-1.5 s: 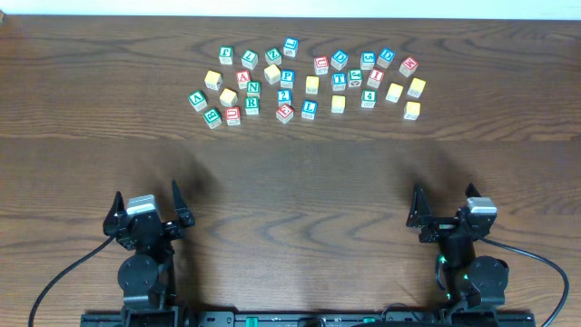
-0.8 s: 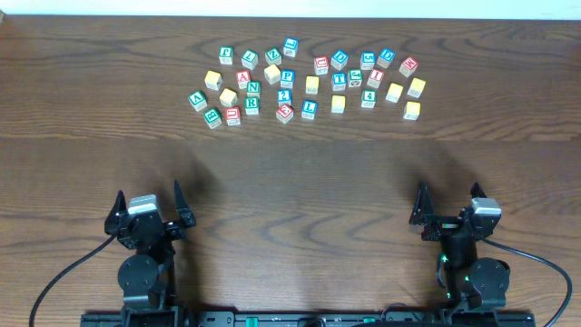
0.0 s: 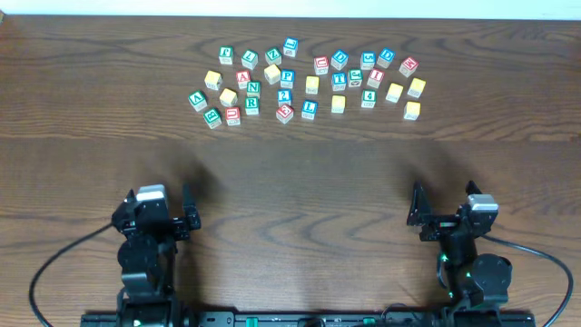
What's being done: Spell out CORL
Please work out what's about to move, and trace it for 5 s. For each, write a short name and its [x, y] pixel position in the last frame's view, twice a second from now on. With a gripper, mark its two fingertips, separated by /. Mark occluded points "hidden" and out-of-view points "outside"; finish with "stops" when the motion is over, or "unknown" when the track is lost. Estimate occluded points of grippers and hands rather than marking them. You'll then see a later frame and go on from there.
robot's left gripper: [146, 200]/[199, 192] [153, 144]/[208, 144] [144, 70]/[201, 71] [156, 48]/[208, 48] [157, 51]/[210, 50] [157, 51]/[210, 50] [158, 51]/[210, 50] [160, 57]/[211, 49] [165, 59]/[216, 49] [156, 60]/[208, 50] [152, 60]/[205, 51]
robot's right gripper: [418, 182]/[466, 181] [424, 137]/[477, 135] [421, 82]/[475, 80] [396, 46]/[445, 42] [386, 46]/[432, 41] [339, 61]/[377, 57] [334, 67]/[372, 63] [342, 67]/[382, 68] [382, 61]/[417, 71] [392, 73]/[422, 86] [387, 76]/[406, 84]

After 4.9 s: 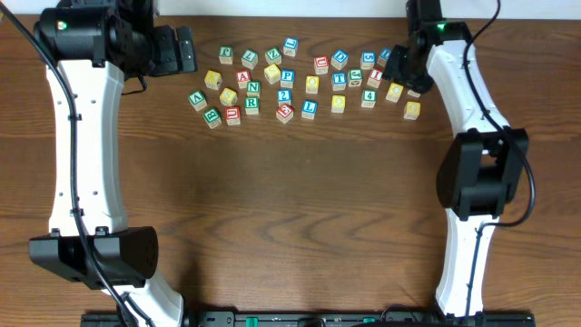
yellow letter C block: [394, 93] [394, 93] [394, 93] [384, 97] [358, 106] [332, 116] [316, 122] hidden hidden hidden [280, 161]
robot's right gripper: [389, 75]/[409, 84] [386, 80]/[406, 86] [388, 87]/[402, 89] [388, 89]/[400, 91] [394, 92]/[402, 92] [373, 77]/[382, 78] [284, 148]/[293, 147] [275, 151]/[284, 151] [277, 158]/[285, 158] [273, 158]/[289, 159] [272, 160]/[290, 159]

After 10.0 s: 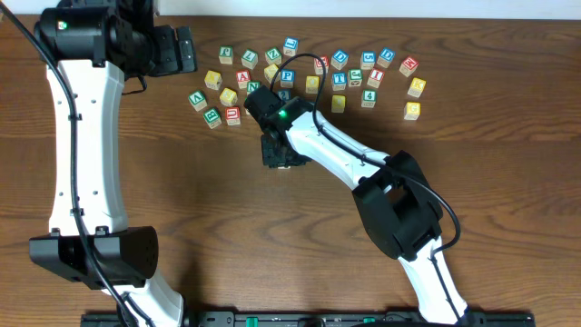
yellow letter O block: [338, 104] [338, 104] hidden hidden hidden [338, 104] [338, 104] [339, 104] [343, 107] [321, 138] [309, 155]
robot's right gripper: [278, 160]/[291, 159] [277, 161]/[292, 160] [303, 117]/[324, 117] [328, 112]/[350, 111] [332, 77]/[353, 78] [330, 87]/[350, 88] [330, 101]/[350, 103] [335, 101]/[344, 102] [341, 99]/[350, 99] [313, 140]/[322, 138] [301, 152]/[311, 152]

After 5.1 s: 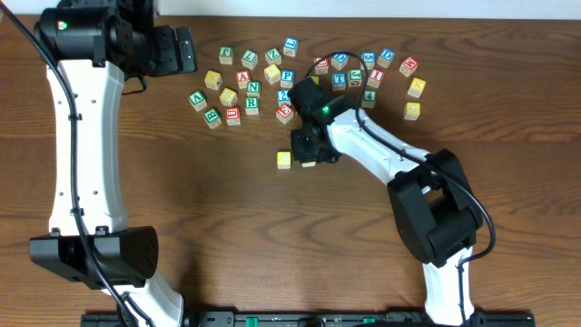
robot's right gripper: [302, 156]/[311, 155] [301, 156]/[311, 155] [298, 160]/[310, 159] [296, 160]/[314, 160] [305, 114]/[328, 113] [338, 84]/[363, 87] [344, 74]/[371, 78] [379, 65]/[406, 72] [374, 70]/[402, 76] stops

